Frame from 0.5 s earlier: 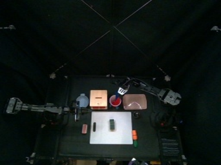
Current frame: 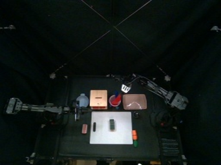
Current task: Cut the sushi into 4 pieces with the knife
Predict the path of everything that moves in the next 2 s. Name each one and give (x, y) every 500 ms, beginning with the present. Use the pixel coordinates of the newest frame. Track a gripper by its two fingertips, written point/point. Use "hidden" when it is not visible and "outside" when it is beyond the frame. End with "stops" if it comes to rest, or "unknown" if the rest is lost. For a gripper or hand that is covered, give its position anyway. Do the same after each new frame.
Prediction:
red knife: (118, 98) (117, 99) (116, 103) (113, 108) (111, 110)
left gripper: (92, 111)/(92, 110) (92, 110)/(92, 109) (92, 108)/(92, 107) (95, 112)/(95, 105) (101, 114)/(100, 106)
right gripper: (120, 94)/(121, 95) (123, 96)/(123, 98) (123, 102)/(123, 103) (121, 107)/(121, 109) (119, 110)/(119, 111)

